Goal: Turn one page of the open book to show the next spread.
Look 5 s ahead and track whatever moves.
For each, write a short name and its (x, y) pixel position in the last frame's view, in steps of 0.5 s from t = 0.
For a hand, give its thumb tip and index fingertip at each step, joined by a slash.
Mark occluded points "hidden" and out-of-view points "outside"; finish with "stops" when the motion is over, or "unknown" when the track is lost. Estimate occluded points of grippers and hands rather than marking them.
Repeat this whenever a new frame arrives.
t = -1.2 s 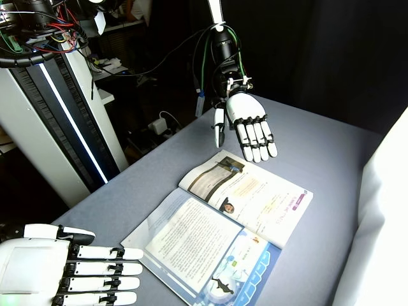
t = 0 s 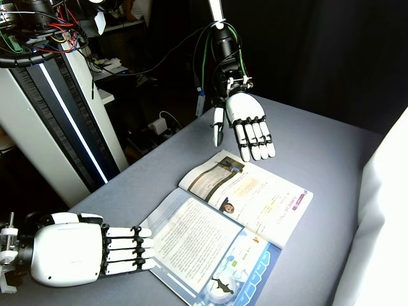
printed book page: (204, 251) (206, 250) (208, 248) (210, 247) (222, 235) (233, 222) (241, 206) (245, 201) (247, 197) (247, 191) (245, 193)
left robot hand: (102, 219)/(151, 233) (108, 220)/(156, 233) (114, 220)/(160, 233) (120, 221)/(164, 233) (139, 212)/(181, 218) (159, 204)/(198, 204) (174, 188)/(211, 186) (179, 167)/(215, 160) (177, 141)/(213, 129) (178, 118)/(215, 101) (170, 115)/(212, 96)
right robot hand: (217, 146)/(246, 161) (219, 144)/(249, 157) (221, 142)/(252, 154) (222, 140)/(254, 150) (227, 139)/(257, 149) (231, 138)/(259, 147) (232, 133)/(263, 140) (236, 126)/(270, 131) (243, 118)/(279, 118) (245, 118)/(280, 117) (241, 123)/(273, 125)

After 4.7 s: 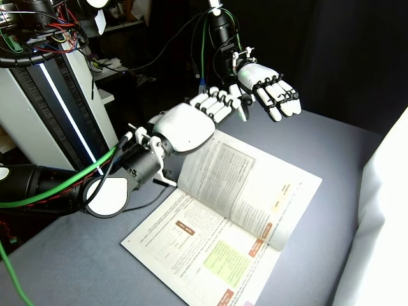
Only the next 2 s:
printed book page: (247, 188) (244, 197) stops
left robot hand: (179, 110)/(217, 91) (163, 119)/(208, 99) (148, 171)/(200, 164) (127, 203)/(178, 215) (120, 215)/(170, 231)
right robot hand: (245, 120)/(278, 120) (238, 124)/(269, 128) (234, 122)/(272, 122) (230, 126)/(269, 126) (217, 134)/(254, 140)

